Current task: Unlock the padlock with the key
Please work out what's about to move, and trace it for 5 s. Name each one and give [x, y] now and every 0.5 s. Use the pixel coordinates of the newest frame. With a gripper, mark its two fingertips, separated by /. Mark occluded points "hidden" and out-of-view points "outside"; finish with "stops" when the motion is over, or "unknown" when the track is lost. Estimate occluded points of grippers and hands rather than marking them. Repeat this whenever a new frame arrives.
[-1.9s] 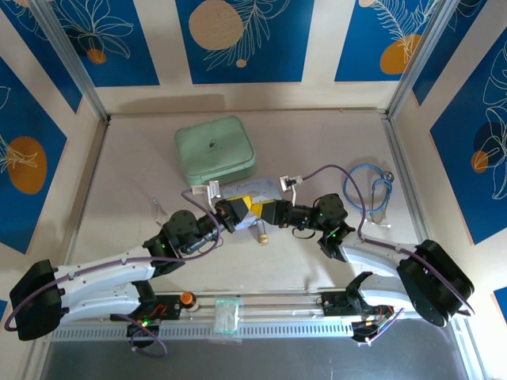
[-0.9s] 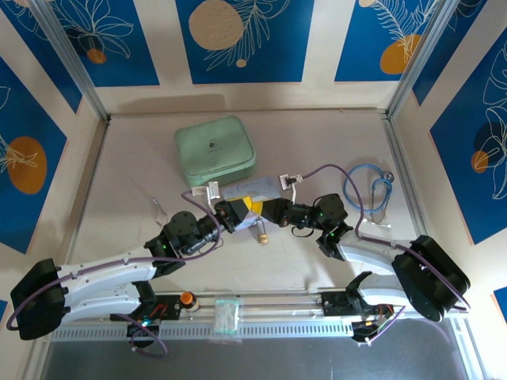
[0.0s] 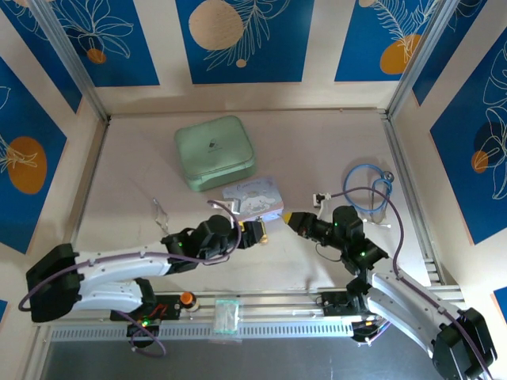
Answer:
small metal key: [280, 215] [283, 223] [285, 227] [285, 230] [286, 232] [281, 234] [273, 235] [269, 234] [268, 234] [267, 233] [263, 230]
brass padlock: [262, 234] hidden hidden hidden hidden hidden hidden [258, 226] stops
lavender cartoon tin box: [253, 203] [253, 203] [253, 203] [253, 203] [253, 203] [252, 203] [249, 202] [246, 200] stops
robot's left gripper: [246, 224]/[261, 224] [255, 237]/[269, 236] [255, 232]/[269, 230] [261, 232]/[269, 230] [265, 231]/[267, 230] [258, 231]/[260, 229] [258, 226]/[259, 225] [259, 223]/[260, 222] stops
robot's right gripper: [286, 216]/[286, 216] [289, 226]/[289, 226] [290, 226]/[290, 227] [290, 230]/[290, 230] [290, 231]/[290, 231] [287, 237]/[288, 237] [275, 237]/[275, 238] [273, 233]/[273, 233] stops

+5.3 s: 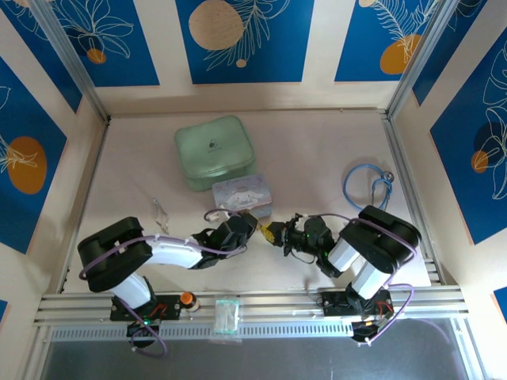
small metal key: [261, 228] [262, 229] [263, 230] [265, 230] [263, 233] [262, 235] [260, 236] [259, 237] [258, 238] [256, 239] [255, 242]
robot's left gripper: [255, 220]/[255, 219] [250, 221]/[251, 220] [253, 222]/[254, 221] [259, 221]/[259, 220] [257, 223]/[258, 221] [255, 224]/[256, 223] [254, 225]/[255, 224] [253, 225]/[254, 224] [253, 225]/[254, 224] [251, 226]/[252, 225] [251, 232]/[252, 231]
robot's right gripper: [264, 227]/[264, 227] [259, 227]/[259, 228] [262, 229]/[262, 231] [268, 229]/[268, 229] [273, 225]/[280, 235] [279, 223]/[299, 219] [262, 242]/[272, 231] [258, 244]/[263, 237] [260, 240]/[262, 237] [257, 238]/[257, 237] [255, 246]/[255, 246]

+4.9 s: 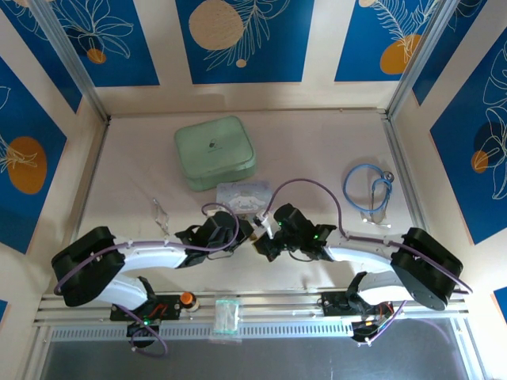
small metal key: [255, 241] [255, 246] [252, 253] [245, 256] [235, 259] [235, 262] hidden hidden hidden hidden hidden
brass padlock: [250, 231] [250, 236] [247, 242] [244, 245] [236, 248] hidden hidden hidden hidden hidden hidden
lavender cartoon tin box: [244, 205] [245, 208] [245, 211] [244, 211] [242, 212] [242, 213] stops
robot's left gripper: [251, 229]/[252, 228] [254, 231]/[255, 230] [249, 241]/[250, 240] [243, 244]/[245, 243] [234, 244]/[241, 244] [235, 246]/[242, 247] [234, 245]/[239, 246] [238, 249]/[244, 251] [239, 248]/[251, 254] [240, 256]/[251, 260] [243, 260]/[253, 263]
robot's right gripper: [255, 243]/[255, 243] [259, 243]/[261, 241] [265, 237]/[273, 234] [274, 230]/[286, 228] [275, 229]/[288, 228] [277, 230]/[289, 229] [280, 229]/[292, 228] [283, 230]/[295, 229] stops

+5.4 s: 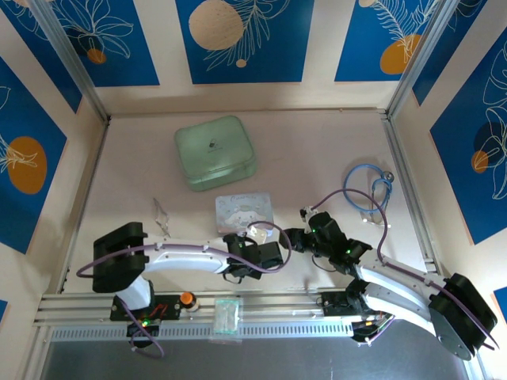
small metal key: hidden hidden hidden hidden [246, 264] [246, 264] [247, 264] [252, 264] [252, 265] [256, 262] [261, 256]
brass padlock: hidden hidden hidden hidden [247, 253] [246, 252] [246, 251] [247, 252] [249, 252] [253, 250] [259, 246]
robot's left gripper: [244, 259]/[254, 263] [237, 255]/[249, 260] [241, 256]/[252, 261] [245, 257]/[256, 262] [229, 235]/[258, 241] [206, 227]/[234, 227] [206, 231]/[234, 230] [206, 230]/[233, 228] [208, 212]/[236, 220] [233, 206]/[247, 225] [238, 208]/[250, 228]
robot's right gripper: [282, 234]/[294, 234] [279, 236]/[295, 236] [276, 237]/[298, 239] [276, 238]/[298, 240] [262, 244]/[285, 241] [248, 251]/[261, 247] [246, 255]/[257, 252] [249, 254]/[257, 252] [252, 251]/[255, 250] [257, 246]/[259, 247] [271, 248]/[272, 249]

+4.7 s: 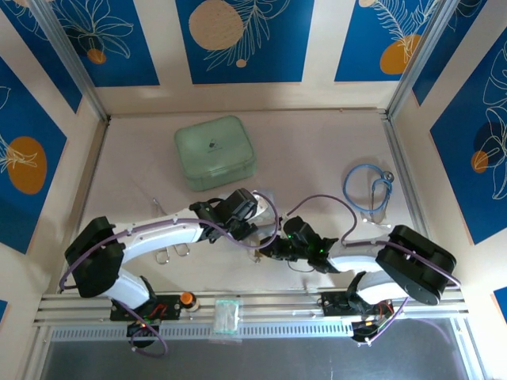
small metal key: [257, 260] [263, 254] [268, 249] [275, 248] [284, 252] [292, 255] [297, 255] [301, 256] stops
brass padlock: [255, 249] [262, 244] [270, 240] [278, 238] [286, 242] [292, 244] [296, 244] [300, 245] stops
lavender cartoon tin box: [248, 216] [252, 219] [257, 221] [258, 222] [258, 222] [251, 220] [238, 217] [235, 211] stops
robot's left gripper: [236, 206]/[249, 224] [242, 209]/[255, 230] [252, 212]/[265, 234] [255, 211]/[267, 234] [254, 201]/[271, 226] [243, 224]/[263, 245] [210, 219]/[232, 237] [210, 207]/[235, 223] [179, 180]/[210, 185] [138, 189]/[167, 189] [142, 183]/[170, 182]
robot's right gripper: [260, 246]/[262, 247] [271, 249]/[272, 249] [275, 243]/[276, 244] [283, 231]/[283, 231] [288, 243]/[289, 244] [294, 244]/[295, 244] [299, 243]/[302, 244] [301, 238]/[314, 241] [303, 193]/[331, 195] [329, 187]/[356, 190] [321, 179]/[347, 179]

